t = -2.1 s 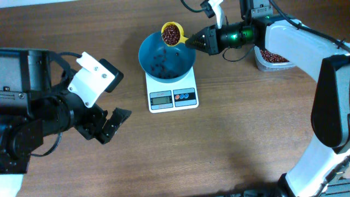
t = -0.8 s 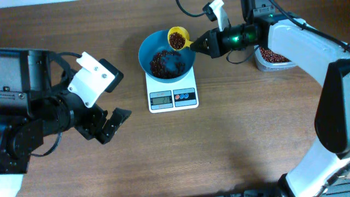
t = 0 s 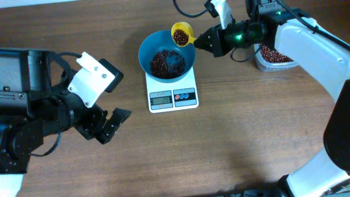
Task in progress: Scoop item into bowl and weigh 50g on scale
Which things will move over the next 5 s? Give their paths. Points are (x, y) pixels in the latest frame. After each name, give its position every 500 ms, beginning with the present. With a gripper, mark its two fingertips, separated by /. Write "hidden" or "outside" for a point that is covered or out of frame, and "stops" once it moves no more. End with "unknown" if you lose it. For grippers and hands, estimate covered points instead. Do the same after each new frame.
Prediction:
yellow measuring scoop: (185, 36) (181, 44) (180, 42) (179, 39) (177, 38) (175, 38) (176, 38) (183, 28) (237, 28) (283, 41) (263, 36)
right gripper: (193, 44)/(194, 41) (188, 51)/(189, 48) (187, 49)/(188, 46) (186, 47)/(188, 44) (185, 47)/(186, 43) (182, 47)/(184, 43) (181, 48)/(183, 44) (187, 38)/(190, 34) (239, 32)/(241, 28) (282, 37)/(284, 33) (266, 37)/(267, 33)

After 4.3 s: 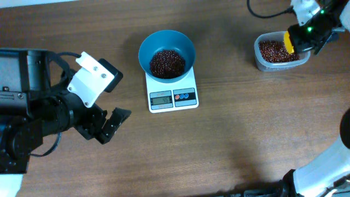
yellow measuring scoop: (293, 43) (272, 38) (252, 34) (217, 30) (183, 30) (183, 31) (181, 32) (181, 30) (181, 30) (178, 34) (179, 36)
right gripper: (290, 37)/(291, 33) (273, 37)/(275, 33) (257, 37)/(258, 33) (226, 36)/(227, 33) (191, 36)/(193, 33) (190, 37)/(192, 34) (188, 38)/(189, 35) (188, 37)/(189, 33) (187, 36)/(188, 33) (183, 39)/(185, 35) (183, 40)/(184, 36)

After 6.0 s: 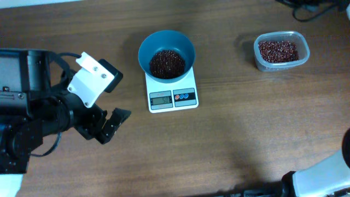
right gripper: outside outside (277, 65)/(270, 49) outside outside (306, 84)/(335, 88) (295, 89)/(347, 57) (270, 105)/(316, 87) (269, 99)/(313, 86) (267, 94)/(310, 86) (260, 94)/(301, 84)

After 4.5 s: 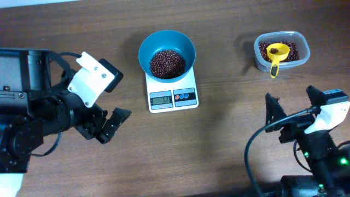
left gripper: (104, 78)/(131, 112) (104, 78)/(131, 112) (104, 78)/(131, 112) (104, 78)/(131, 112) (104, 78)/(131, 112) (104, 78)/(131, 112) (104, 78)/(131, 112) (51, 117)/(98, 132) (46, 111)/(94, 115) (54, 101)/(98, 100) (58, 107)/(101, 106)
right gripper: (267, 94)/(310, 86) (260, 94)/(301, 84) (253, 94)/(293, 83) stops

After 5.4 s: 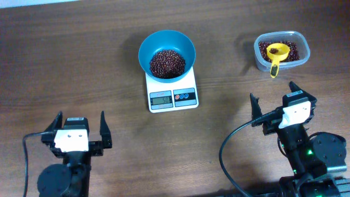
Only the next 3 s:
left gripper: (61, 112)/(103, 111) (55, 112)/(97, 108) (53, 113)/(95, 108) (59, 111)/(100, 109) stops

